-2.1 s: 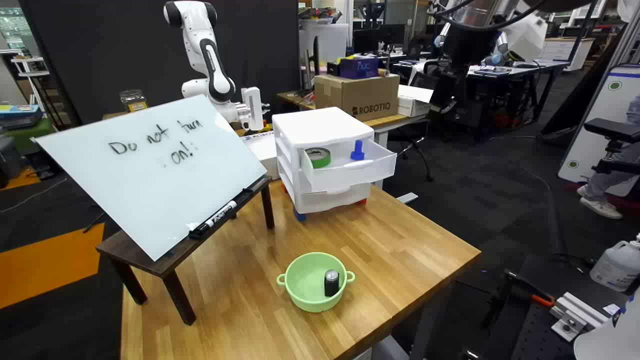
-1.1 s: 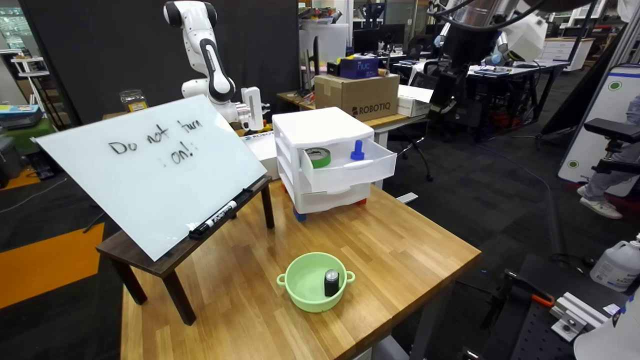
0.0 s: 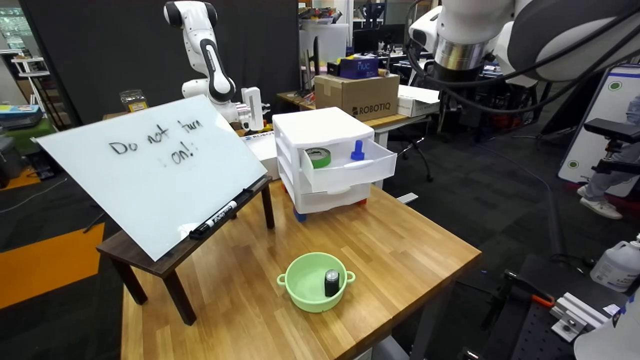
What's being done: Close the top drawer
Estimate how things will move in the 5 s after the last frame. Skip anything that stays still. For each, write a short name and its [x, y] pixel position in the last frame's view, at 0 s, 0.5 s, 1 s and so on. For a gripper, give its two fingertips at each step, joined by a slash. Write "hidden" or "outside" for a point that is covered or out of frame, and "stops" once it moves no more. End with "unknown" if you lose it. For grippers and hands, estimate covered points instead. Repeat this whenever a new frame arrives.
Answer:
gripper: [441, 98]/[442, 130] [442, 97]/[443, 130] [423, 110]/[433, 143] [398, 116]/[415, 147] [398, 115]/[415, 147] [395, 115]/[413, 147] [348, 101]/[370, 136] [333, 97]/[354, 134] [333, 96]/[354, 134] [334, 96]/[355, 133] [341, 110]/[361, 144]

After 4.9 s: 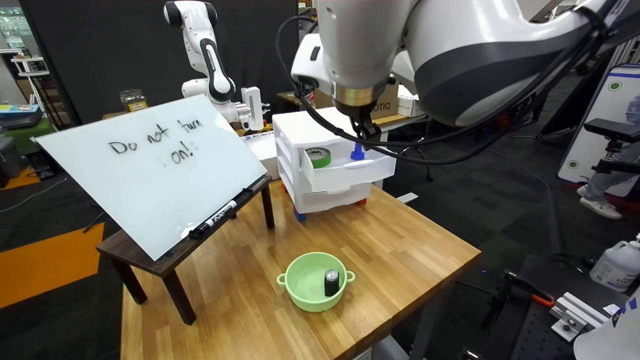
gripper: [340, 105]/[360, 140] [344, 127]/[365, 158] [353, 143]/[376, 173] [362, 155]/[386, 183] [365, 158]/[390, 185] [362, 157]/[388, 184] [340, 164]/[371, 186] [329, 160]/[360, 181] [329, 160]/[360, 180] [329, 160]/[360, 181] [315, 164]/[346, 186]

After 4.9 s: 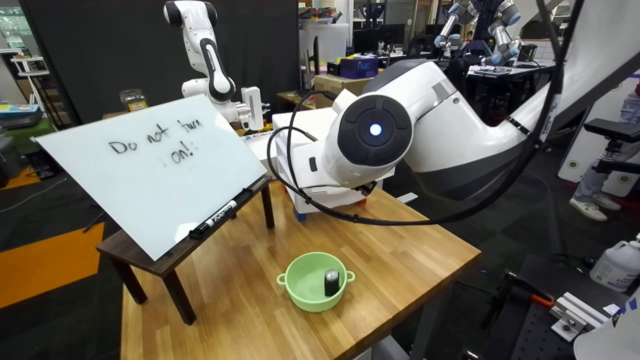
gripper: [320, 163]/[351, 184] [308, 160]/[337, 185] [312, 156]/[336, 185] [329, 158]/[351, 187] [343, 148]/[364, 178] [347, 138]/[368, 166] [346, 138]/[367, 166] [346, 138]/[367, 166] [347, 139]/[367, 166] [347, 145]/[368, 172] [348, 145]/[367, 171]

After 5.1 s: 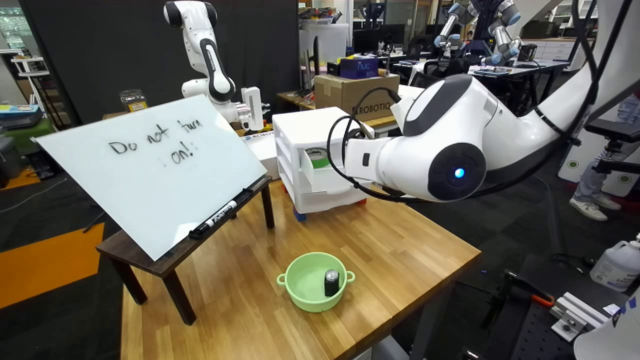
gripper: [348, 146]/[367, 170] [356, 151]/[365, 162] [361, 144]/[370, 157] [356, 139]/[366, 152] [347, 132]/[367, 157] [346, 131]/[366, 157] [346, 131]/[366, 157] [343, 132]/[364, 159] [343, 133]/[364, 160] [343, 138]/[364, 165] [345, 140]/[365, 165]

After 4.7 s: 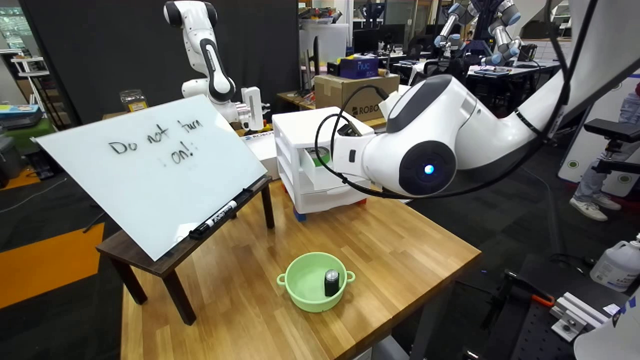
white plastic drawer: [346, 163] [345, 163] [343, 161] [342, 160] [342, 160] [341, 157] [338, 153] [336, 151] [334, 150] stops
gripper: [343, 140]/[364, 166] [344, 142]/[364, 167] [342, 143]/[361, 167] [345, 149]/[354, 161] [349, 152]/[354, 159] [349, 149]/[354, 157] [345, 139]/[350, 147] [343, 142]/[347, 149] [340, 139]/[344, 146] stops

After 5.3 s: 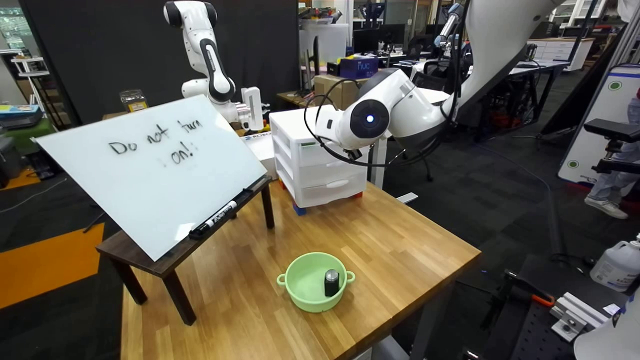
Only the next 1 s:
gripper: [334, 133]/[344, 149] [327, 139]/[343, 162] [331, 165]/[352, 191]

